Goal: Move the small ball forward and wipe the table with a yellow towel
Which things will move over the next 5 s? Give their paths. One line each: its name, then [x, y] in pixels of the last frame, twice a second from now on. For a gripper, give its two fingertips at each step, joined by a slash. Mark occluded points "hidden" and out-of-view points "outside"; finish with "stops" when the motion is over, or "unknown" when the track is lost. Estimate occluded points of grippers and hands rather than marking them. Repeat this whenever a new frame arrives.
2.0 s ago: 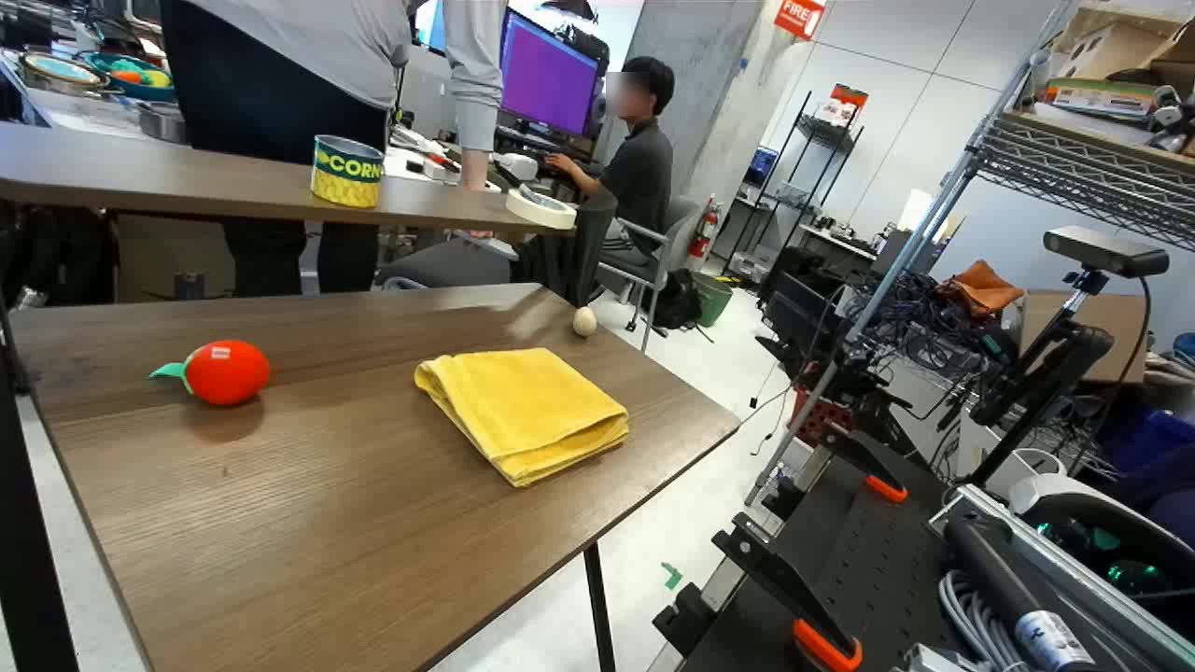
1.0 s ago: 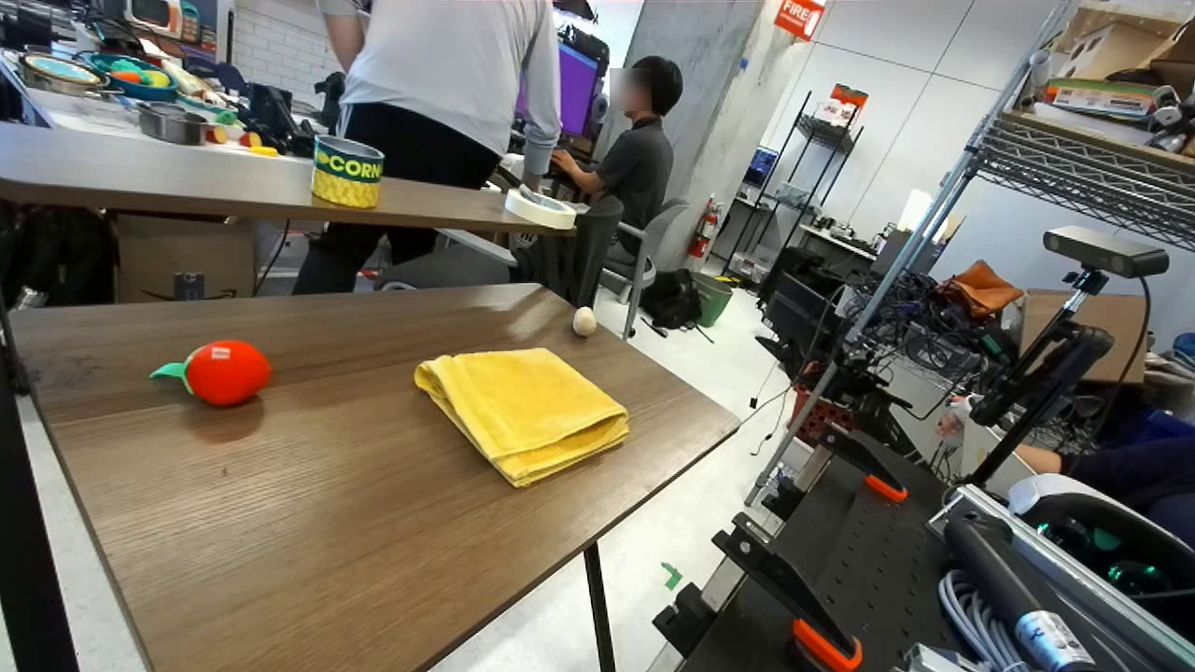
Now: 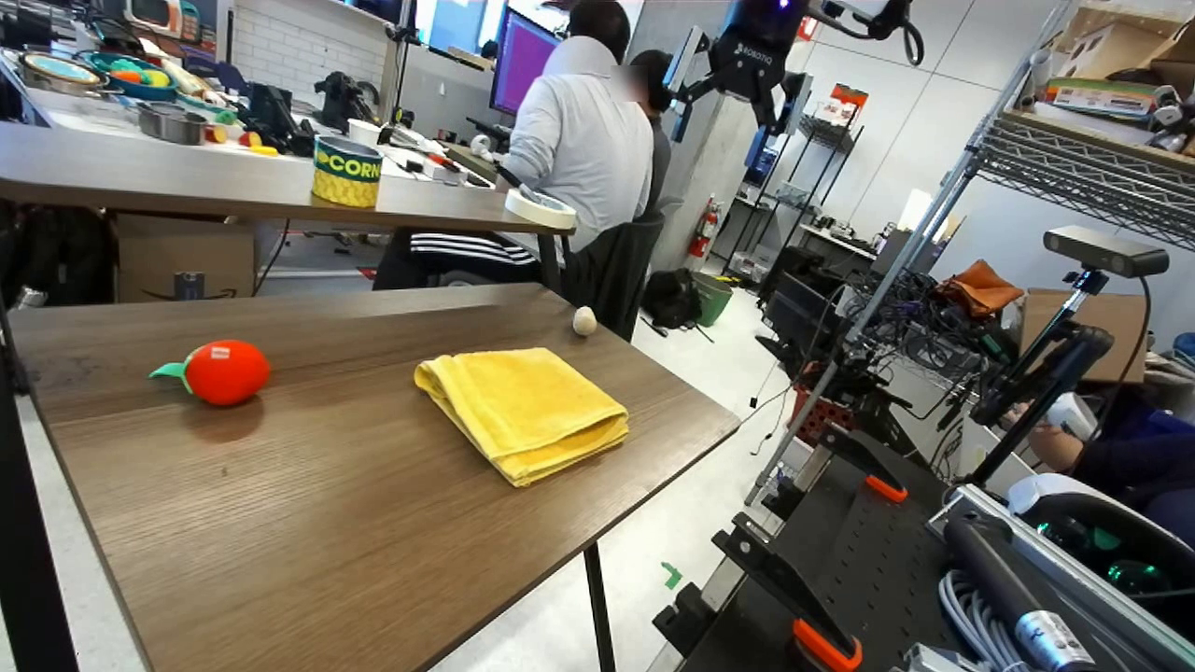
small beige ball: [584, 321] [584, 321] [584, 321] [584, 321] [584, 321] [584, 321] [578, 319] [566, 316] [561, 308] [559, 298] [581, 320]
gripper: [747, 167]/[680, 145] [657, 211]/[601, 176] [609, 281]/[559, 251] [640, 289]/[588, 271] [685, 296]/[639, 290] [674, 298]/[626, 289] [637, 309]/[588, 296] [593, 329]/[541, 314] [572, 325]/[544, 316] [563, 319]/[553, 316] [551, 309]/[542, 307]

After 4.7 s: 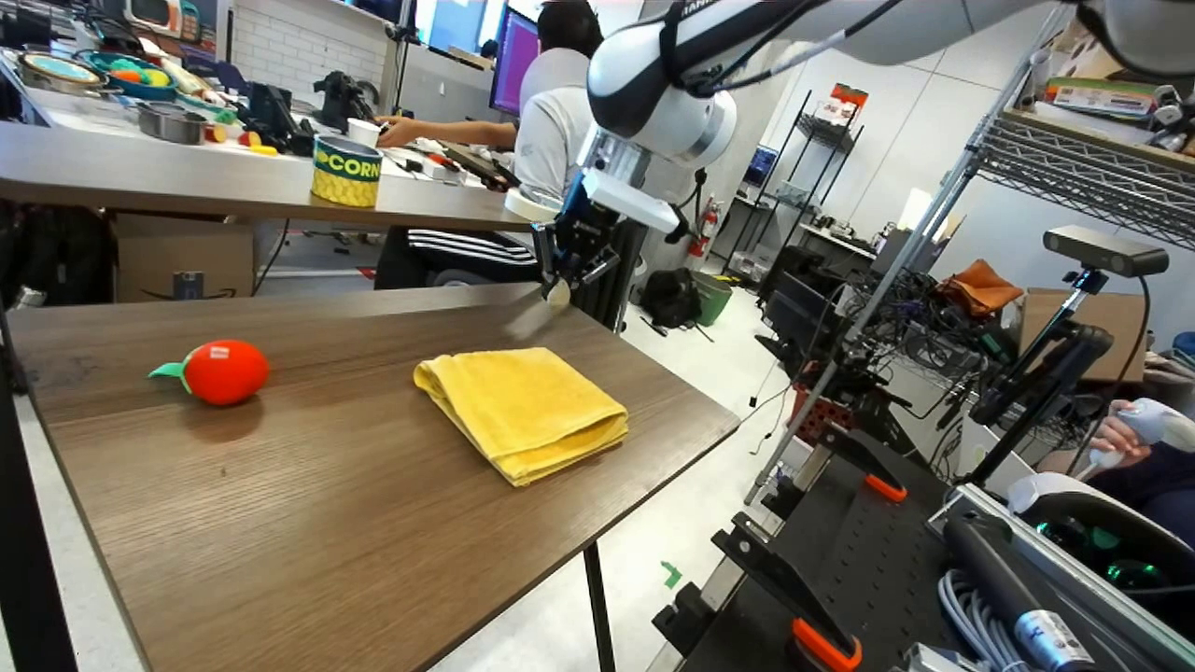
small beige ball: [558, 293] [600, 343] [654, 357] [704, 342] [720, 369] [712, 387] [717, 400] stops
gripper: [559, 303]/[549, 300] [562, 349]/[553, 348] [649, 365]/[641, 366] [724, 336]/[717, 336] [714, 378]/[706, 378] [715, 393]/[700, 395] [724, 380]/[686, 384] [693, 328]/[647, 319] [682, 315]/[635, 302] stops

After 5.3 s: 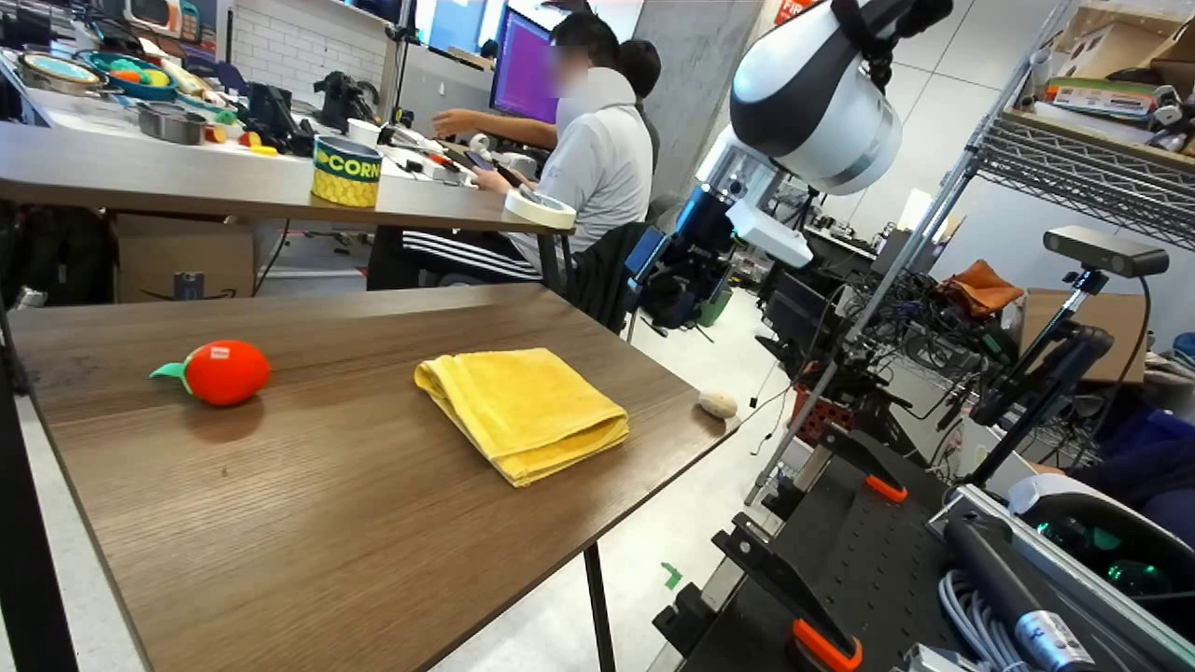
small beige ball: [717, 405] [717, 405] [717, 405] [717, 405] [717, 405] [717, 405] [717, 405] hidden hidden [616, 642] hidden
yellow towel: [523, 411] [523, 411] [523, 411] [523, 411] [523, 411] [520, 417] [482, 478] [432, 527] [510, 464] [609, 424] [635, 391]
gripper: [675, 322]/[630, 312] [611, 353]/[562, 343] [584, 354]/[533, 347] [582, 359]/[529, 352] [555, 390]/[496, 394] [545, 413]/[485, 420] [508, 462]/[442, 492] [424, 539]/[337, 623] [564, 414]/[513, 442] [673, 386]/[636, 404] [606, 424]/[566, 451]

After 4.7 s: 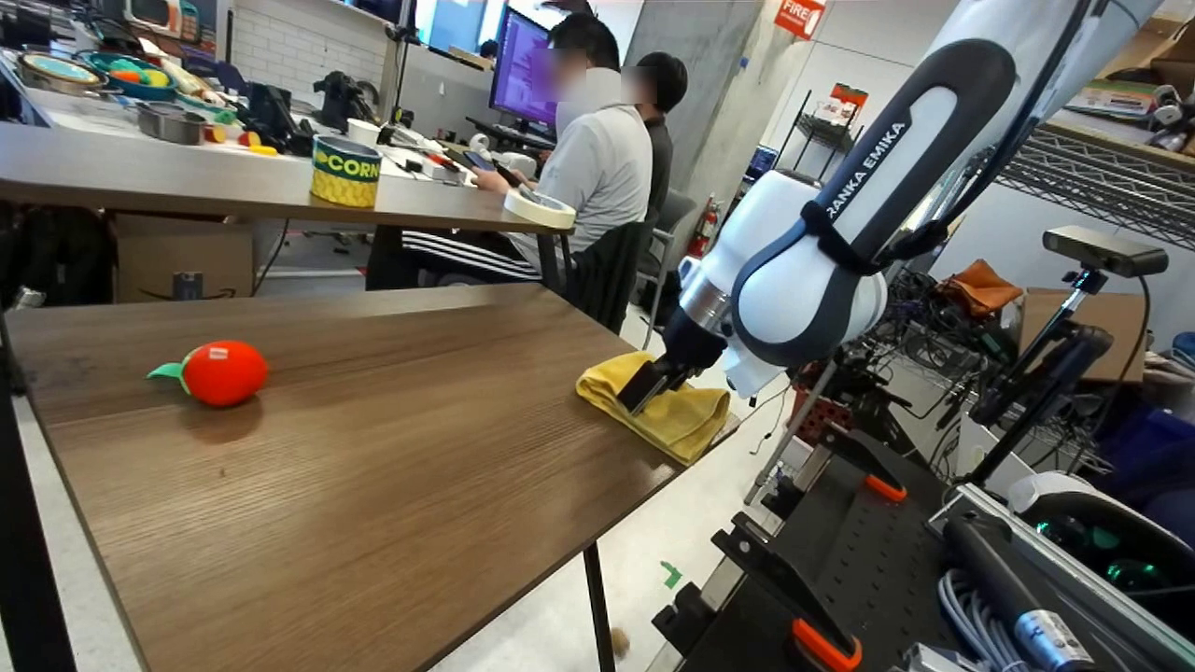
yellow towel: [655, 405] [617, 378] [579, 351] [567, 328] [430, 362] [439, 374] [551, 370] [546, 388] [541, 407] stops
gripper: [661, 400]/[627, 421] [569, 404]/[517, 422] [597, 344]/[547, 342] [588, 323]/[539, 317] [461, 341]/[389, 335] [425, 370]/[342, 368] [561, 368]/[504, 371] [560, 372]/[506, 391] [477, 277]/[401, 284] [429, 312]/[336, 319] [439, 332]/[351, 340]

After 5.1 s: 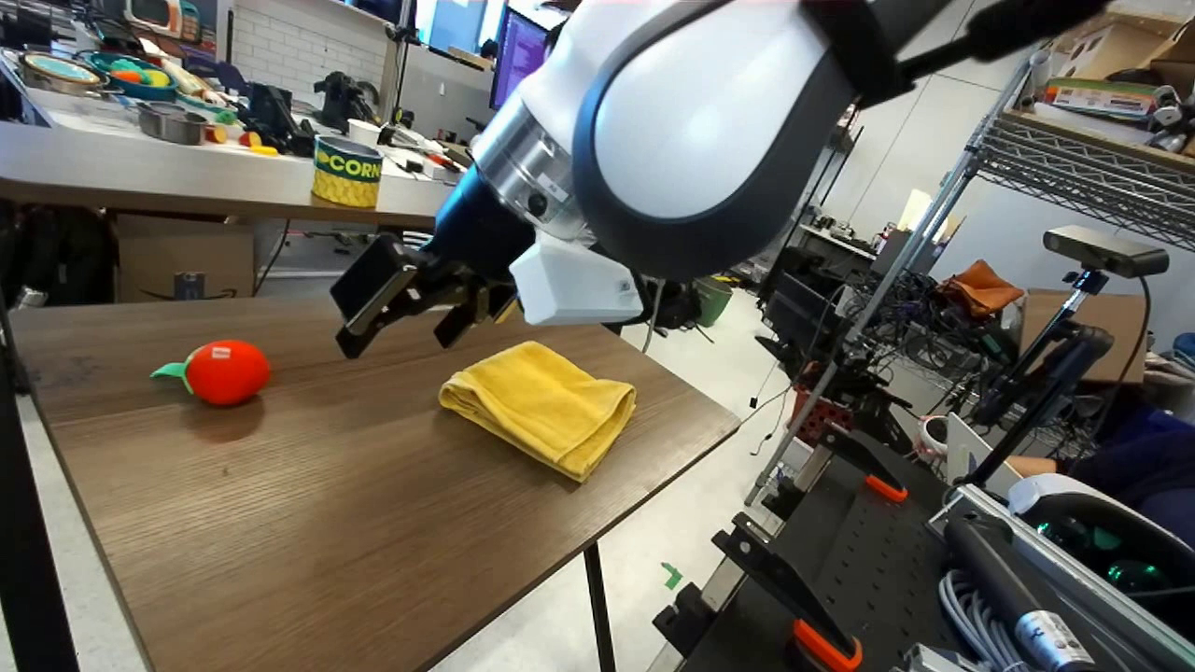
red plush fruit with green leaf: [220, 373] [219, 373] [200, 368] [158, 369] [130, 374] [107, 378] [150, 362] [302, 300] [522, 290] [590, 311] [600, 338]
gripper: [438, 339]/[351, 347] [386, 356]/[294, 365] [329, 349]/[228, 357] [222, 370]/[75, 381] [197, 395]/[40, 413] [160, 387]/[51, 396] [153, 378]/[115, 380] [299, 314]/[278, 312] [537, 288]/[524, 286] [614, 361]/[602, 360] [612, 378]/[600, 378]

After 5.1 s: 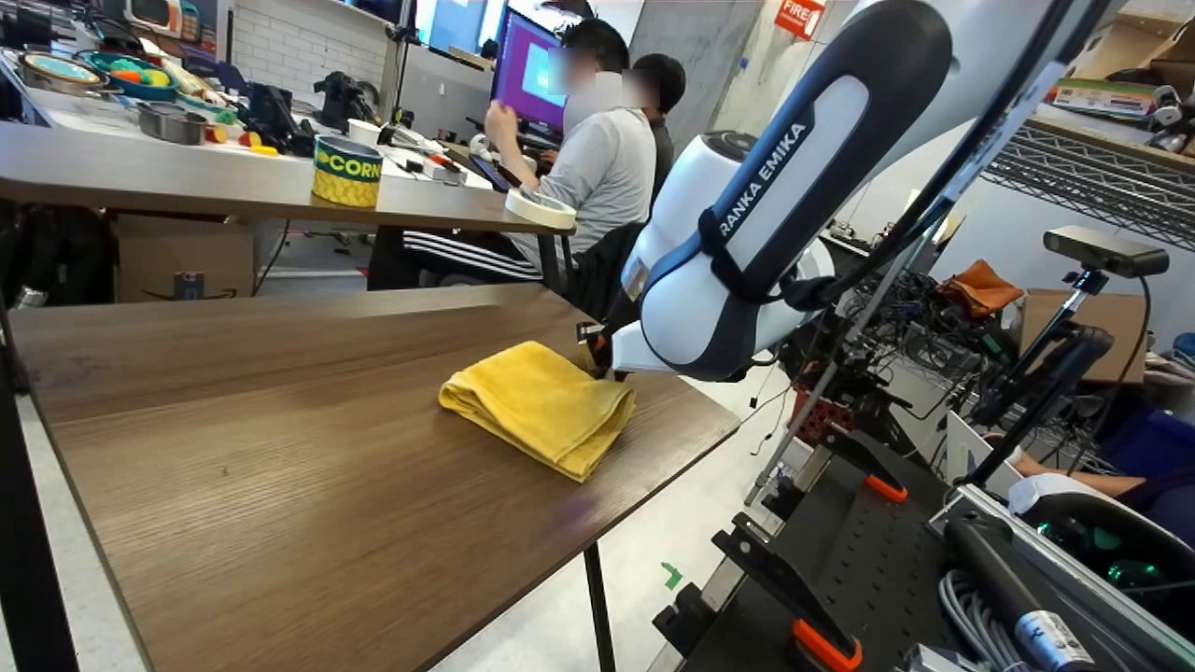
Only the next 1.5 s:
yellow towel: [541, 407] [520, 410] [480, 433] [474, 437]
red plush fruit with green leaf: [603, 345] [546, 285] hidden hidden
gripper: [615, 378]/[598, 377] [606, 368]/[554, 363] [538, 379]/[460, 368] [530, 385]/[450, 374]

